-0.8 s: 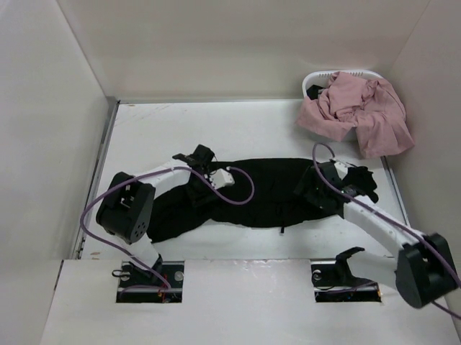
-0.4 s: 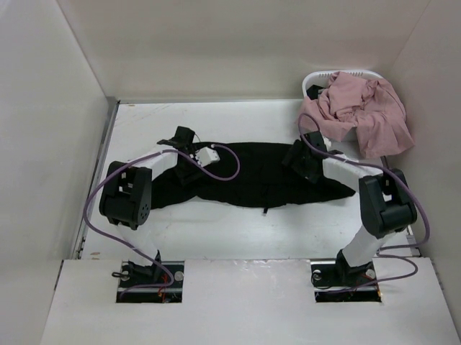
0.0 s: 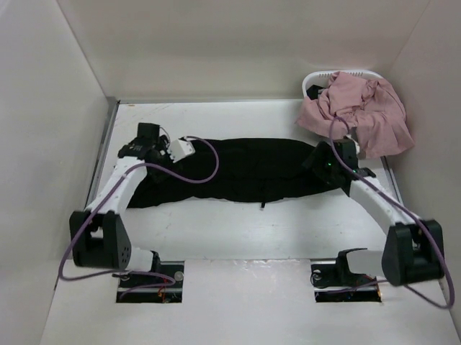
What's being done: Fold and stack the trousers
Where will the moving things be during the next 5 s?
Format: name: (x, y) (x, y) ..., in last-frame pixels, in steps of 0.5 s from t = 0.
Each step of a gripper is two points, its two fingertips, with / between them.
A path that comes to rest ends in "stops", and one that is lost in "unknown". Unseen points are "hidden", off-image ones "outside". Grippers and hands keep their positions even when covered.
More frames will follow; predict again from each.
black trousers: (239, 172) (238, 171) (236, 171) (234, 172) (238, 178) (241, 180) (240, 180) (238, 180) (230, 179) (221, 181) (221, 182)
robot's left gripper: (155, 157)/(163, 174) (125, 186)/(136, 200) (126, 193)/(128, 194) (108, 161)/(109, 162) (116, 200)/(116, 201) (105, 190)/(116, 205) (95, 168)/(106, 185) (121, 153)/(133, 169) (144, 167)/(153, 183) stops
robot's right gripper: (304, 163)/(322, 176) (334, 170)/(347, 190) (339, 174)/(339, 174) (354, 160)/(354, 160) (355, 186)/(355, 186) (357, 179)/(363, 202) (351, 177)/(354, 186) (357, 171)/(357, 172) (302, 140)/(304, 140) (227, 180)/(231, 179) (251, 151)/(272, 154)

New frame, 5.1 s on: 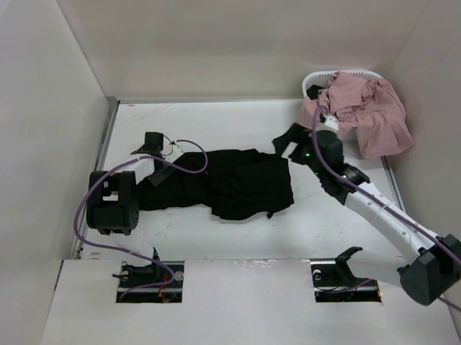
black trousers: (222, 183) (219, 182) (245, 174) (256, 176) (251, 181) (249, 185) (247, 190) stops
robot's left gripper: (142, 166)/(154, 180) (148, 153)/(161, 167) (135, 157)/(150, 170) (141, 158)/(155, 171) (129, 160)/(145, 172) (193, 147)/(205, 165) (222, 204)/(225, 222) (203, 189)/(208, 207) (189, 154)/(201, 171) (85, 143)/(112, 139) (88, 147)/(114, 142)
robot's right gripper: (271, 142)/(291, 149) (272, 178)/(283, 186) (297, 157)/(298, 158) (257, 145)/(259, 145) (205, 208)/(224, 195) (266, 142)/(287, 145) (277, 201)/(280, 203) (277, 206)/(282, 208) (300, 171)/(320, 182) (333, 168)/(355, 182) (334, 171)/(357, 184)

